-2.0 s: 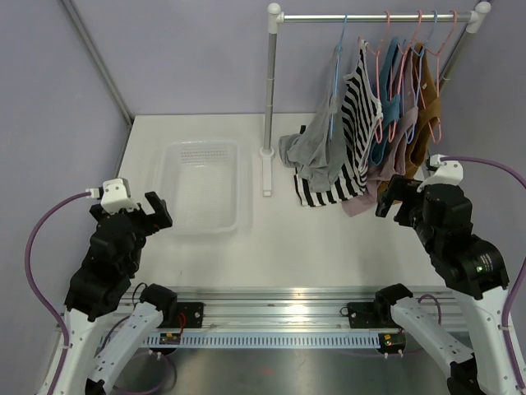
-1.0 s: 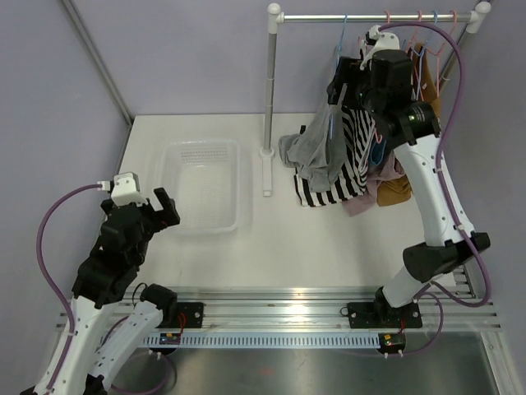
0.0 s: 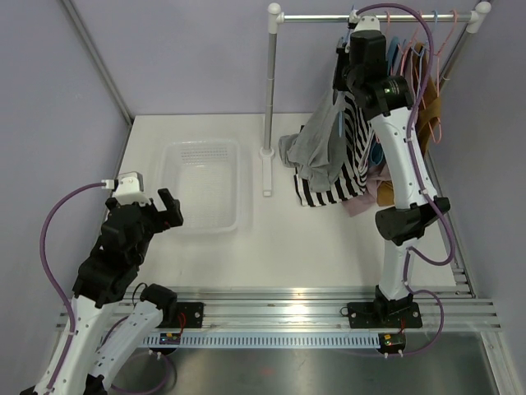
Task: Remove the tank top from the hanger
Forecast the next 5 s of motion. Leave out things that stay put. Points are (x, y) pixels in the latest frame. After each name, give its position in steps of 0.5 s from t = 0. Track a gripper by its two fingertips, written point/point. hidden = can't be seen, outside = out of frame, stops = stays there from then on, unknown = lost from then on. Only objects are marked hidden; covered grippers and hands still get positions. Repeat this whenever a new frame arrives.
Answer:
gray tank top: (320, 142) (321, 132) (327, 158) (329, 175) (329, 178) (326, 181) (325, 182) (325, 183) (319, 190) (316, 194) (309, 198)
light blue hanger: (344, 76) (353, 81) (353, 131) (361, 158) (360, 162) (356, 164) (354, 167) (353, 168) (348, 159) (349, 121) (366, 90)
robot's left gripper: (145, 206)/(178, 201) (156, 193)/(188, 188) (241, 132)/(275, 140) (290, 120)/(314, 132) (294, 119)/(322, 133) (303, 123)/(307, 125) (295, 124)/(318, 136) (307, 134)/(308, 135) (264, 118)/(264, 118) (271, 156)/(271, 156) (276, 214)/(276, 214)
robot's right gripper: (340, 75)/(340, 75) (348, 76)/(348, 76) (350, 138)/(350, 138) (359, 169)/(359, 169) (358, 171)/(358, 171) (354, 173)/(354, 173) (353, 177)/(353, 177) (351, 176)/(351, 176) (352, 204)/(352, 204) (351, 186)/(351, 186) (357, 127)/(357, 127)

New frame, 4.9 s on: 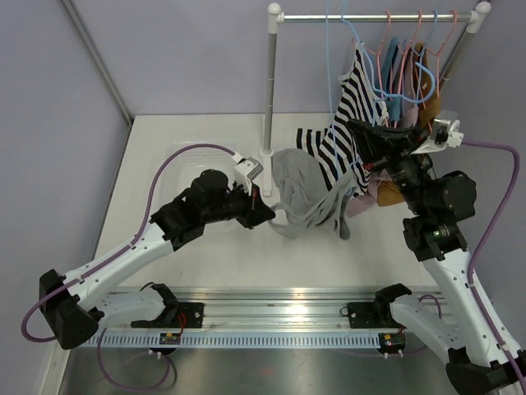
gray tank top: (309, 196) (310, 214) (309, 225) (309, 225) (309, 225) (309, 225) (309, 225) (305, 220) (268, 182) (212, 160) (204, 189)
light blue hanger: (363, 89) (385, 98) (373, 127) (347, 83) (343, 74) (346, 76) (339, 78) (339, 76) (340, 76) (341, 74) (345, 73)
robot's left gripper: (275, 214)/(275, 214) (274, 221)/(274, 221) (246, 199)/(272, 207) (223, 202)/(251, 210) (238, 207)/(266, 218) (282, 206)/(309, 218) (297, 221)/(316, 230) (300, 216)/(301, 216) (265, 138)/(265, 138) (186, 105)/(186, 105) (179, 136)/(197, 134)
robot's right gripper: (352, 121)/(352, 121) (372, 142)/(372, 142) (366, 140)/(366, 140) (331, 82)/(331, 82) (331, 81)/(335, 82) (339, 97)/(370, 96) (365, 152)/(397, 142) (367, 156)/(399, 146) (373, 149)/(407, 143) (380, 144)/(416, 143) (366, 129)/(400, 131)

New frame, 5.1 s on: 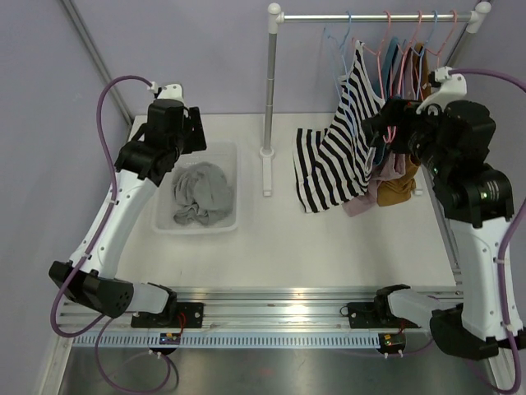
black and white striped tank top: (344, 144) (344, 144) (344, 144) (340, 142) (345, 149) (349, 195) (345, 226) (344, 226) (338, 225) (329, 233) (318, 250)
teal tank top: (380, 119) (380, 119) (380, 119) (380, 119) (378, 121) (369, 129) (366, 134) stops
pink hanger: (376, 76) (376, 76) (376, 76) (373, 72) (386, 91) (391, 167) (389, 204) (386, 203) (375, 204) (360, 199) (364, 131)
robot's left gripper: (176, 139)/(199, 136) (168, 166)/(201, 165) (170, 178)/(202, 181) (175, 181)/(207, 185) (188, 176)/(219, 183) (266, 140)/(299, 156) (331, 148)/(362, 167) (335, 149)/(347, 156) (326, 147)/(326, 147) (268, 138)/(268, 138) (293, 190)/(293, 190)
robot's right gripper: (364, 122)/(399, 124) (365, 95)/(394, 96) (374, 85)/(379, 85) (373, 80)/(374, 80) (386, 97)/(386, 97) (394, 181)/(395, 181) (387, 215)/(388, 215) (384, 214)/(385, 214) (380, 213)/(380, 213) (373, 231)/(373, 231) (351, 168)/(351, 168)

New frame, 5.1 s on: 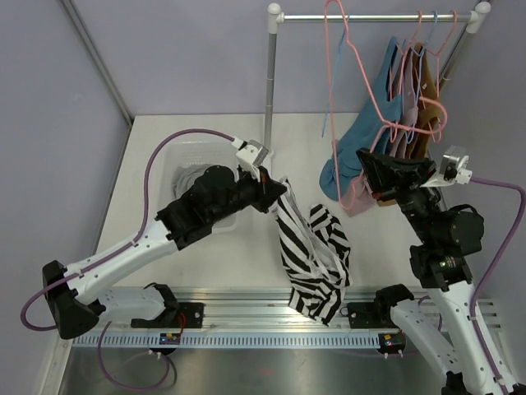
black and white striped tank top: (314, 256) (308, 256) (306, 256) (306, 256) (306, 256) (306, 257) (289, 233) (243, 179) (196, 181) (197, 190) (197, 188)
pink hanger: (367, 103) (399, 119) (371, 90) (368, 73) stops
robot's left gripper: (286, 187)/(286, 187) (263, 182)/(263, 182) (242, 183)/(271, 187) (262, 207)/(289, 222) (293, 231)/(316, 250) (303, 253)/(319, 270) (304, 242)/(304, 242) (226, 160)/(226, 160) (191, 160)/(191, 160) (185, 181)/(203, 179) (158, 150)/(191, 144)
robot's right gripper: (361, 148)/(361, 148) (396, 147)/(396, 147) (373, 89)/(373, 89) (367, 78)/(368, 78) (358, 77)/(388, 78) (377, 110)/(413, 107) (379, 129)/(415, 122) (381, 128)/(418, 124) (375, 121)/(410, 120) (378, 103)/(414, 106) (388, 73)/(416, 75)

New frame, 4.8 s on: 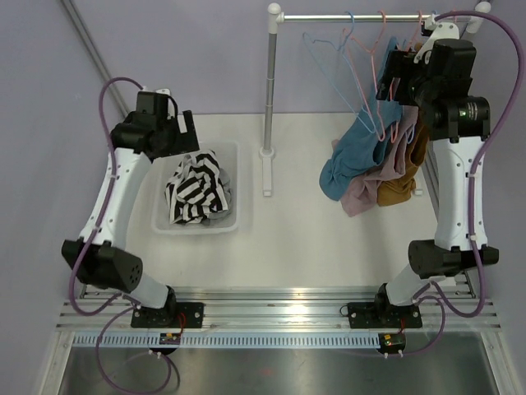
teal tank top: (366, 134) (366, 134) (366, 134) (367, 132) (374, 140) (377, 180) (365, 218) (362, 226) (344, 216) (308, 200) (302, 233)
pink hanger: (404, 77) (404, 77) (403, 75) (406, 70) (412, 80) (416, 141) (394, 177) (388, 181) (372, 172) (361, 143) (395, 76)
robot's left gripper: (164, 153)/(195, 147) (174, 168)/(207, 169) (173, 179)/(206, 183) (174, 180)/(207, 183) (189, 151)/(223, 157) (277, 116)/(310, 138) (337, 123)/(366, 148) (343, 137)/(346, 140) (296, 127)/(296, 127) (257, 126)/(257, 126) (282, 186)/(282, 186)
robot's right gripper: (381, 84)/(415, 87) (391, 77)/(411, 78) (402, 84)/(403, 84) (403, 72)/(403, 72) (411, 85)/(412, 85) (416, 143)/(417, 143) (391, 185)/(392, 185) (387, 185)/(388, 184) (374, 186)/(374, 186) (359, 165)/(360, 164) (387, 101)/(387, 100)

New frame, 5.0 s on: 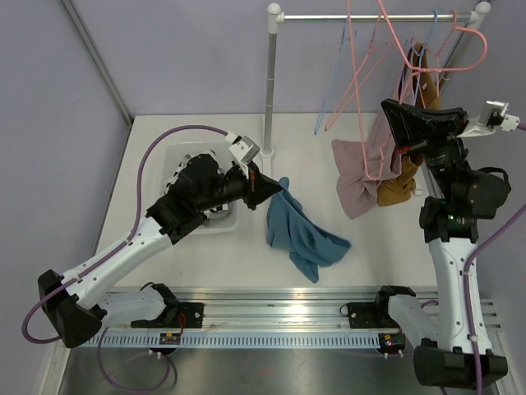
teal tank top: (302, 233) (294, 233) (293, 235) (293, 235) (293, 235) (293, 235) (293, 235) (295, 238) (285, 210) (208, 170) (195, 184)
light blue hanger: (337, 74) (339, 76) (339, 76) (335, 75) (330, 75) (326, 74) (328, 68) (325, 68) (326, 74) (329, 73) (332, 66)
pink hanger: (362, 71) (367, 74) (367, 74) (359, 74) (350, 74) (341, 74) (332, 69) (329, 70) (332, 75) (335, 73) (337, 68)
pink hanger: (394, 74) (419, 119) (409, 81) (389, 73) (366, 73) (344, 74) (335, 69) (333, 70) (334, 75) (339, 73) (340, 68)
robot's left gripper: (282, 186)/(282, 186) (268, 191)/(269, 191) (248, 194)/(275, 207) (242, 200)/(270, 215) (243, 202)/(271, 216) (270, 213)/(295, 229) (285, 231)/(308, 248) (304, 249)/(304, 249) (279, 200)/(280, 200) (197, 150)/(198, 150) (198, 184)/(199, 183)
robot's right gripper: (387, 101)/(387, 100) (413, 130)/(414, 130) (403, 90)/(404, 90) (377, 79)/(378, 79) (334, 86)/(335, 86) (333, 84)/(363, 85) (361, 122)/(395, 118) (366, 170)/(397, 156) (366, 174)/(398, 161) (366, 170)/(398, 159) (369, 122)/(405, 125)

